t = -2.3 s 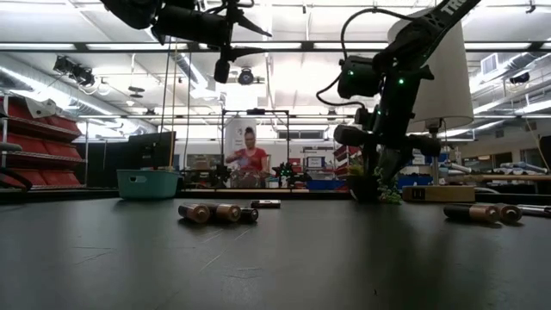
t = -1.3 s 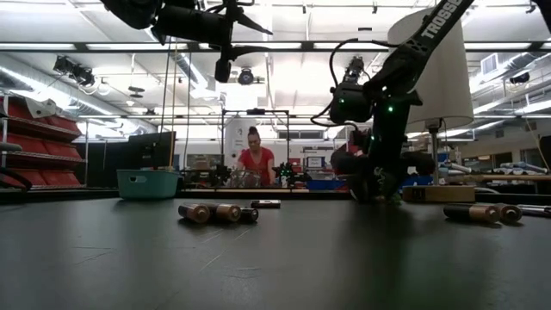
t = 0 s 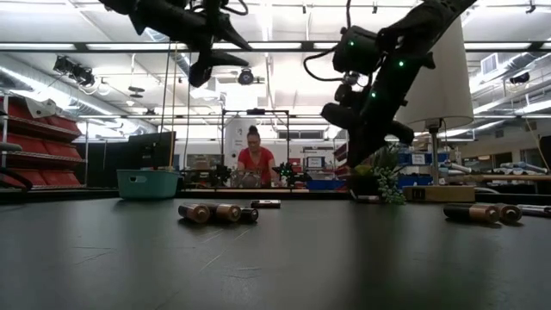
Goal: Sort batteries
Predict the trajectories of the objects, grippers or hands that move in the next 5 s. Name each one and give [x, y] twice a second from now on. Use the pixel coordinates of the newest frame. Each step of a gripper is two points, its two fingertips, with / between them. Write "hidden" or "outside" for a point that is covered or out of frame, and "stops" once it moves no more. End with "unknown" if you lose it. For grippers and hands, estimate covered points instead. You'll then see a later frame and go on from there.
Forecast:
black and copper AA battery: [368, 199] [382, 199] [384, 199] [383, 199] [375, 200] [370, 200] [345, 200] [336, 201] [329, 201] [304, 202] [279, 202]
left gripper: [249, 64]/[252, 49] [258, 44]/[262, 27] [258, 42]/[262, 26] [258, 43]/[262, 26] [258, 44]/[262, 28] [258, 43]/[262, 27] [258, 47]/[261, 31] [256, 50]/[260, 35] [255, 51]/[260, 35] [251, 56]/[255, 40] [232, 92]/[236, 76]
right gripper: [349, 166]/[353, 167] [357, 195]/[363, 197] [363, 196]/[372, 197] [372, 197]/[382, 198] [375, 201]/[383, 202] [376, 203]/[382, 205] [353, 198]/[358, 200] [338, 190]/[343, 193] [335, 195]/[341, 198] [330, 194]/[336, 198] [309, 161]/[315, 166]

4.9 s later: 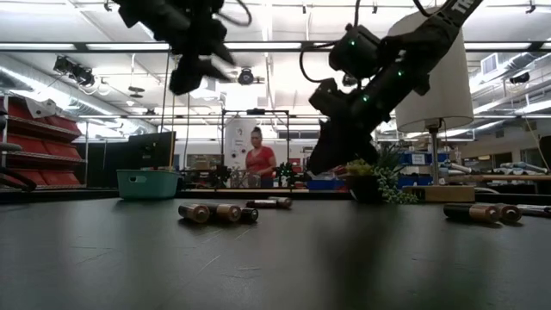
left gripper: [231, 81]/[235, 65] [236, 138]/[242, 123] [257, 144]/[269, 130] [268, 183]/[289, 173] [271, 187]/[294, 183] [271, 188]/[294, 182] [291, 179]/[307, 161] [281, 184]/[299, 170] [262, 191]/[282, 185] [266, 186]/[292, 183] [270, 196]/[297, 197]
right gripper: [308, 171]/[313, 175] [314, 123]/[322, 131] [337, 90]/[346, 97] [348, 68]/[353, 73] stops

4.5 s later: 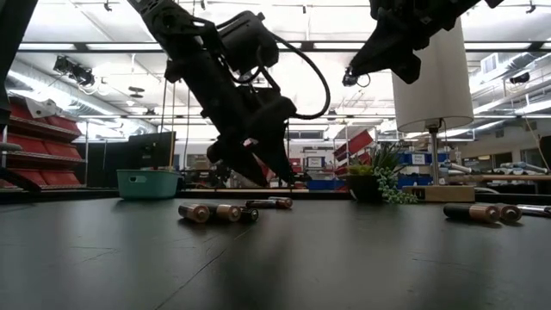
left gripper: [266, 186]/[292, 183] [270, 196]/[297, 197] [274, 202]/[298, 205] [278, 203]/[294, 206] [285, 203]/[296, 206] [290, 203]/[299, 206] outside outside outside outside outside
right gripper: [349, 70]/[353, 76] [349, 70]/[353, 76] [349, 70]/[353, 76] [349, 70]/[353, 76] [349, 70]/[353, 76] [349, 67]/[353, 73] [352, 54]/[354, 60] [354, 40]/[356, 47] [356, 31]/[356, 39] [356, 28]/[356, 37] [356, 25]/[355, 35]

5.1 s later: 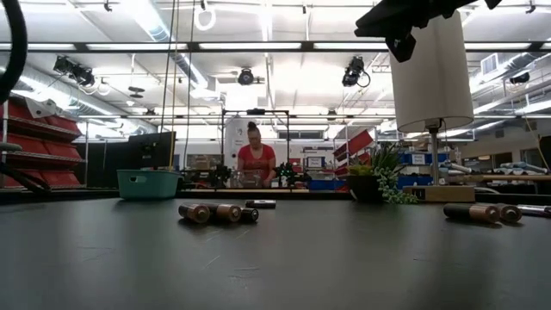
black and copper AA battery: [194, 213] [194, 213] [194, 213] [194, 213] [194, 213] [194, 213] [194, 213] [194, 213] [194, 213] [152, 212] [132, 210]
left gripper: outside outside outside [111, 101]/[149, 80] [155, 152]/[173, 142] [178, 177]/[184, 174] [167, 193]/[197, 182] [162, 196]/[211, 184] [161, 214]/[212, 204] [124, 215]/[161, 220] [126, 216]/[136, 219]

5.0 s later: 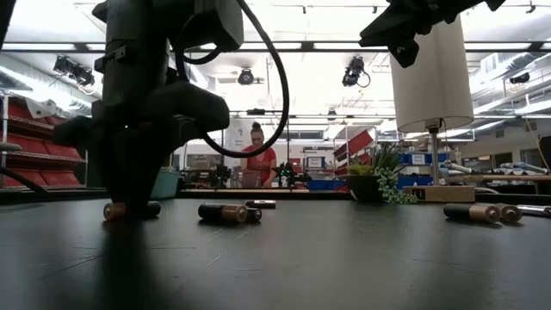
black and copper AA battery: [132, 210] [109, 114] [95, 57] hidden hidden hidden hidden hidden hidden hidden hidden
left gripper: [126, 216]/[136, 219] [100, 122]/[110, 123] [85, 66]/[94, 66] outside outside outside [242, 90]/[247, 87] [249, 135]/[255, 133] [251, 169]/[257, 166] [287, 157]/[298, 149] [389, 123]/[403, 108]
right gripper: [360, 34]/[359, 44] [360, 34]/[359, 44] [359, 31]/[358, 41] [357, 25]/[356, 35] [358, 25]/[357, 36] [358, 26]/[357, 36] [359, 28]/[358, 38] [360, 32]/[360, 42] [362, 34]/[362, 45] [362, 34]/[362, 45] [370, 21]/[370, 30]

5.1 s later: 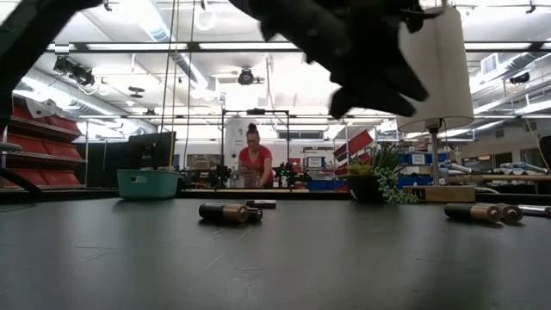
left gripper: [412, 115]/[426, 99] [401, 161]/[420, 147] [381, 109]/[396, 98] [336, 69]/[345, 60] [293, 53]/[300, 45] [287, 37]/[294, 24] [290, 33]/[298, 18] [291, 30]/[298, 14] [294, 25]/[300, 7] [309, 21]/[313, 7] [340, 11]/[341, 5]
right gripper: [372, 17]/[372, 26] [442, 46]/[446, 49] outside outside outside outside outside outside outside outside [433, 25]/[434, 39]

